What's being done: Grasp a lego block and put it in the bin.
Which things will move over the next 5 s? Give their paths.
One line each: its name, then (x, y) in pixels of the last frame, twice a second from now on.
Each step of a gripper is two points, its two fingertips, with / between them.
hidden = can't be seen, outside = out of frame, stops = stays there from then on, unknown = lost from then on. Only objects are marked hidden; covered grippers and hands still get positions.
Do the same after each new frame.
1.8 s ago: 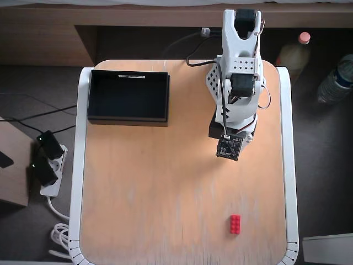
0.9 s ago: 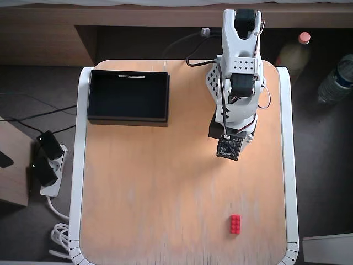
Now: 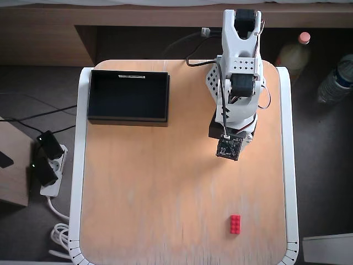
gripper: (237, 196)/(237, 196) (237, 196)/(237, 196) (239, 197)/(239, 197) (241, 197)/(241, 197) (233, 198)/(233, 198) (231, 209)/(231, 209) (230, 234)/(230, 234) (229, 260)/(227, 257) outside outside outside

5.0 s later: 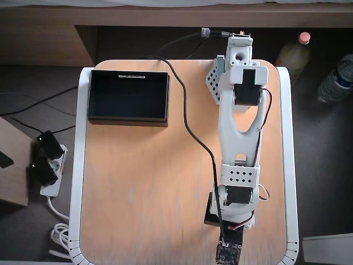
red lego block: hidden hidden hidden hidden hidden (155, 152) (124, 99) hidden hidden (124, 93) (124, 97)
gripper: outside outside outside outside outside (96, 194)/(98, 192) (44, 88)/(47, 90) (50, 82)/(53, 84) (46, 82)/(50, 83) (49, 84)/(53, 86) (45, 89)/(52, 92)

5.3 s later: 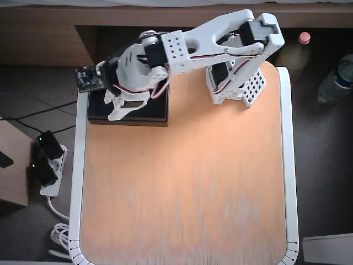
gripper: (50, 107)/(55, 109) (92, 141)/(92, 142) (173, 177)/(173, 177) (232, 193)/(232, 193) (239, 192)/(239, 192) (238, 196)/(238, 196) stops

